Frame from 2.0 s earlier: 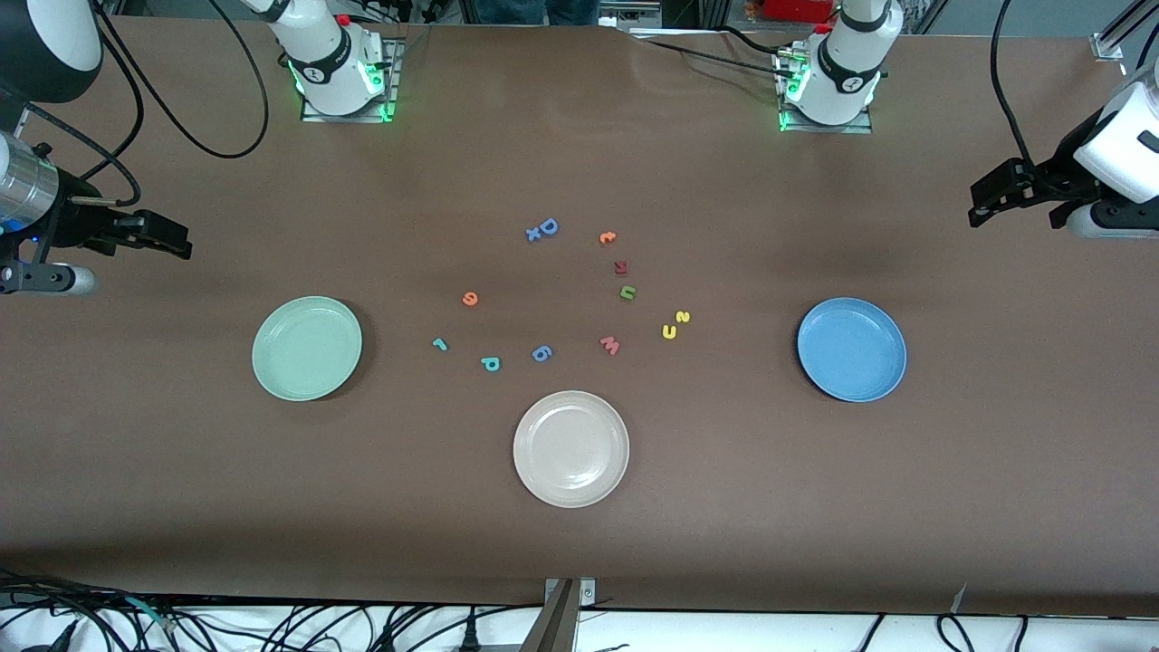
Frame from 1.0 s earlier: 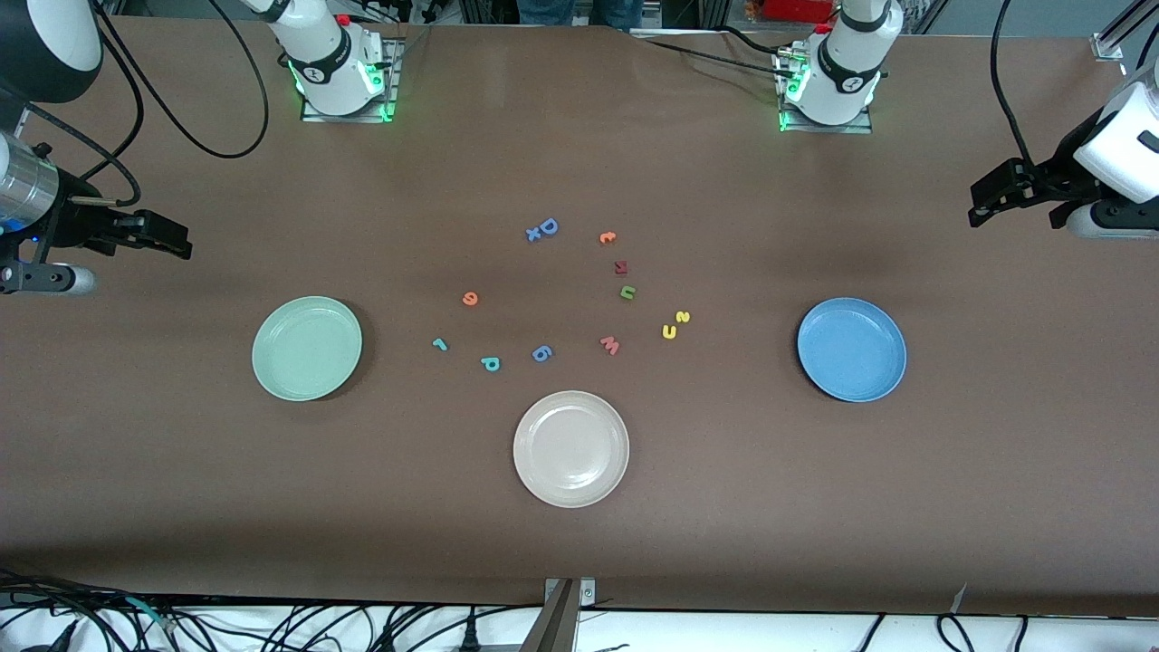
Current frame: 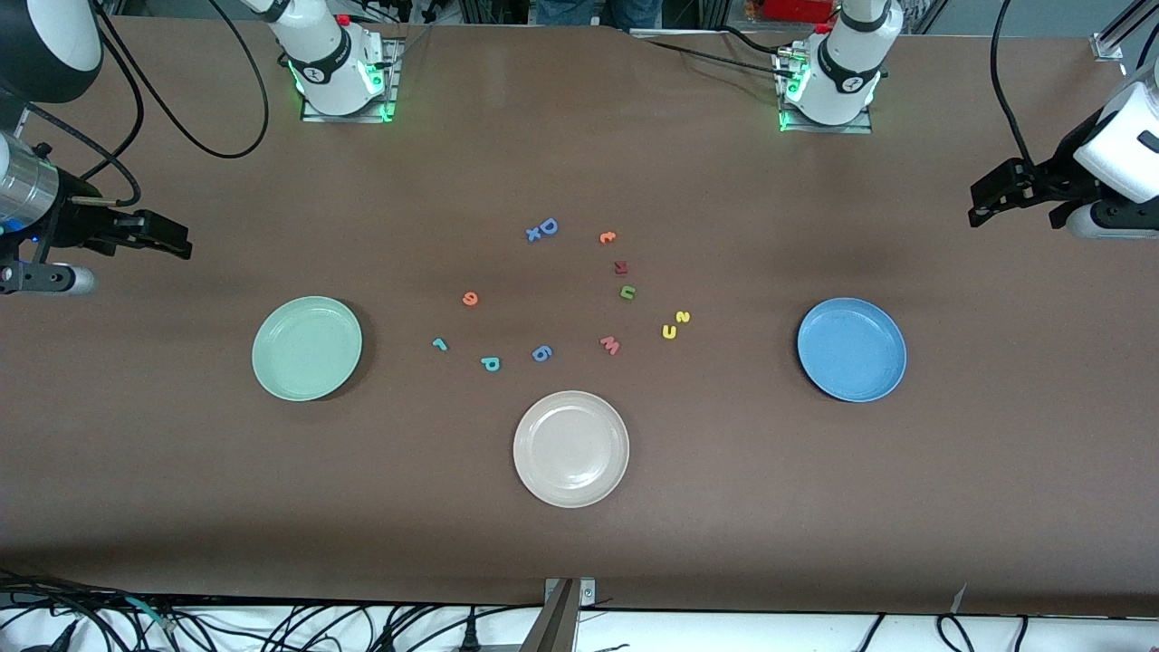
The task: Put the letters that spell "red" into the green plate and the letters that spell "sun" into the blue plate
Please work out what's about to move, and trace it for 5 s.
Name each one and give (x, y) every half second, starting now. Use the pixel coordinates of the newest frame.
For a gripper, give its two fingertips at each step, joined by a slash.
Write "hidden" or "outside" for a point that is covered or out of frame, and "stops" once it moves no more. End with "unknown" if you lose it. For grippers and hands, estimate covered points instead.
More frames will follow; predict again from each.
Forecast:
robot's left gripper: (974, 219)/(1049, 220) (973, 218)/(1048, 220) (973, 218)/(1048, 220) (973, 218)/(1048, 219) (973, 218)/(1048, 219) (968, 218)/(1043, 219) (964, 217)/(1039, 218) (905, 244)/(972, 250) (791, 283)/(849, 294) (704, 308)/(756, 310) (670, 306)/(717, 308)
robot's right gripper: (118, 250)/(187, 253) (118, 250)/(187, 253) (120, 250)/(188, 253) (180, 269)/(243, 269) (282, 297)/(339, 307) (357, 316)/(407, 332) (426, 305)/(467, 327) (445, 304)/(483, 328) (450, 296)/(487, 320) (455, 296)/(485, 315) (461, 296)/(482, 310)

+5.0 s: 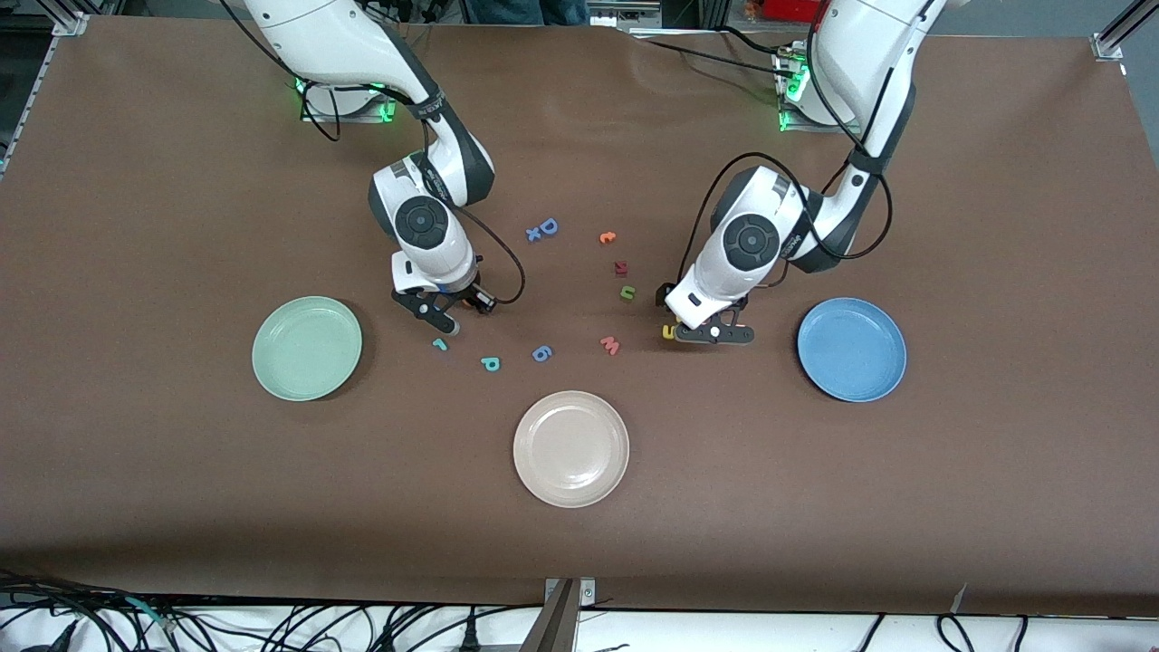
robot's left gripper: (669, 305)/(716, 308) (663, 307)/(703, 311) (664, 313)/(697, 316) (672, 318)/(688, 320) (706, 328)/(720, 330) (807, 344)/(822, 347) (844, 344)/(861, 347) (812, 339)/(858, 350) (730, 325)/(779, 337) (685, 330)/(731, 342) (659, 328)/(704, 341)
robot's right gripper: (462, 297)/(482, 310) (467, 301)/(478, 308) (428, 311)/(440, 318) (329, 323)/(344, 328) (287, 328)/(310, 333) (290, 324)/(341, 334) (349, 333)/(398, 342) (395, 347)/(443, 352) (407, 347)/(453, 352) (413, 345)/(457, 352) (417, 343)/(455, 350)

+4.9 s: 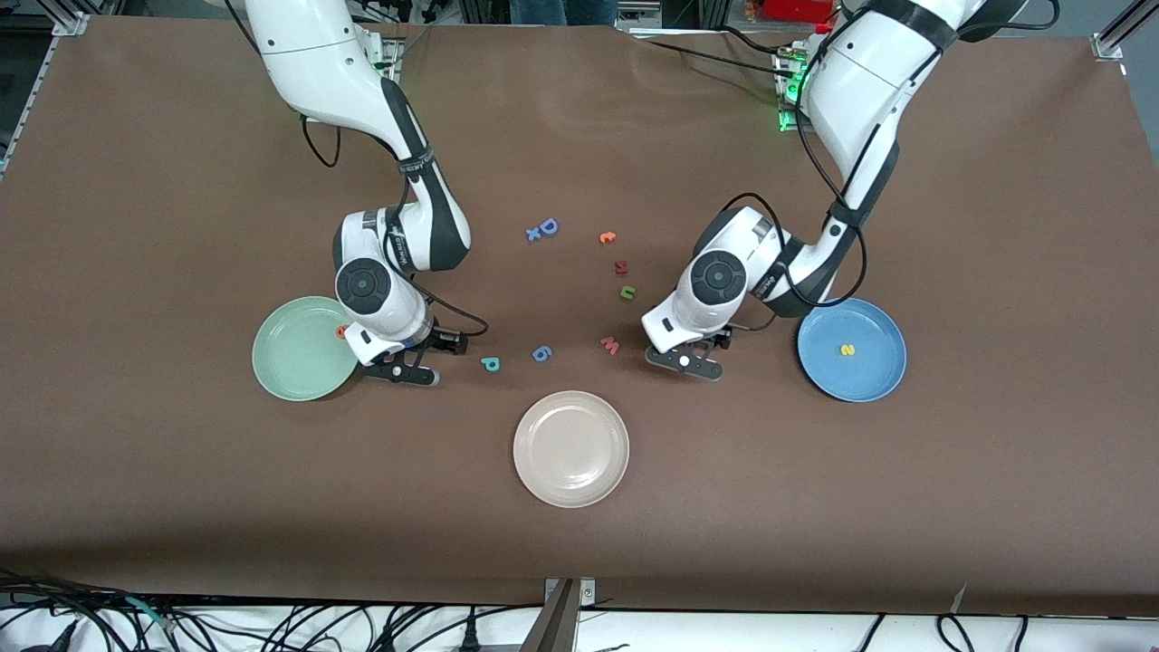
yellow letter u: hidden (672, 335) hidden hidden hidden hidden hidden hidden (820, 359) stops
robot's left gripper: (662, 330)/(706, 342) (648, 321)/(691, 333) (656, 333)/(678, 339) (667, 338)/(680, 341) (740, 350)/(753, 354) (823, 354)/(836, 360) (827, 348)/(849, 357) (770, 332)/(815, 352) (674, 301)/(722, 310) (623, 293)/(670, 298) (617, 290)/(663, 295)
robot's right gripper: (416, 344)/(454, 350) (426, 345)/(453, 349) (432, 346)/(446, 349) (432, 346)/(446, 349) (416, 344)/(430, 346) (337, 358)/(353, 359) (288, 361)/(322, 362) (329, 356)/(377, 360) (385, 358)/(433, 366) (432, 357)/(477, 368) (462, 361)/(506, 373)

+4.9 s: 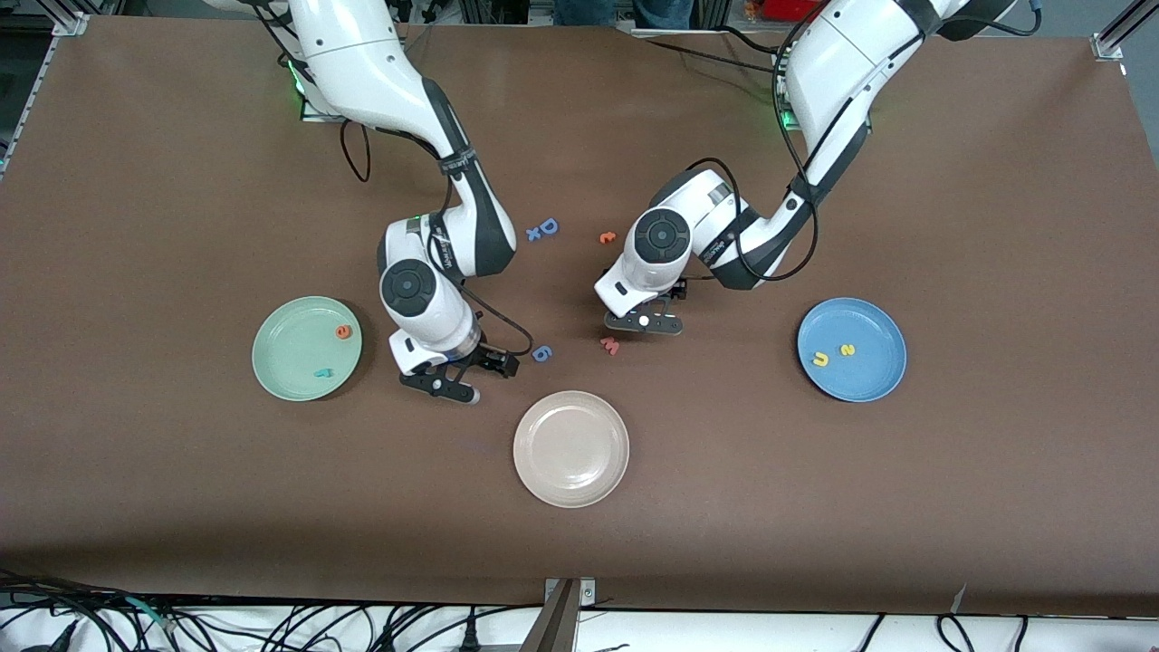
robot's left gripper: (617, 290)/(663, 295) (604, 287)/(647, 293) (612, 288)/(636, 291) (636, 301)/(649, 302) (715, 311)/(730, 313) (818, 339)/(833, 343) (827, 331)/(852, 337) (821, 333)/(873, 344) (866, 328)/(930, 335) (950, 304)/(1025, 303) (947, 263)/(1019, 260)
robot's right gripper: (460, 361)/(504, 373) (470, 361)/(510, 372) (477, 364)/(506, 372) (485, 363)/(503, 368) (483, 356)/(500, 361) (418, 366)/(438, 370) (321, 375)/(342, 377) (267, 355)/(303, 356) (272, 357)/(324, 358) (287, 347)/(339, 349) (333, 334)/(386, 340)

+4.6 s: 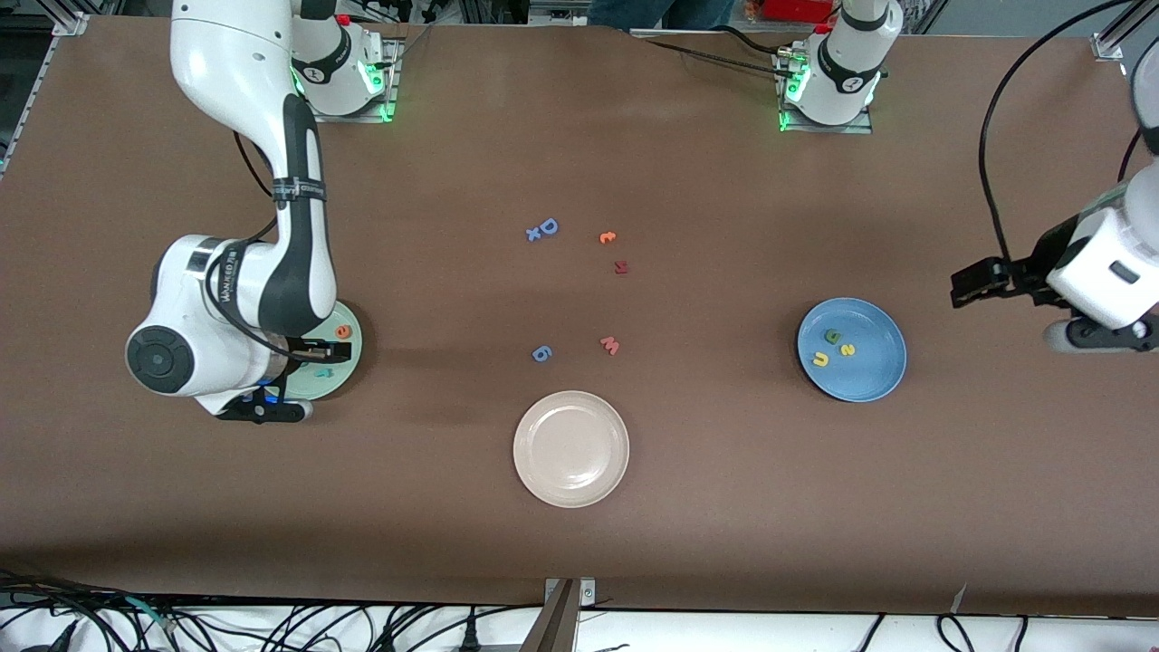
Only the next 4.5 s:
robot's left gripper: (955, 299)/(1030, 297) (943, 257)/(1016, 254) (936, 245)/(1008, 242) (934, 242)/(1006, 240) stops
robot's right gripper: (290, 346)/(342, 349) (335, 332)/(389, 338) (319, 305)/(377, 311) (220, 268)/(279, 277) (170, 237)/(233, 245) (152, 233)/(219, 238) (149, 231)/(218, 236) (142, 225)/(210, 230) (132, 234)/(200, 240) (133, 234)/(201, 240)

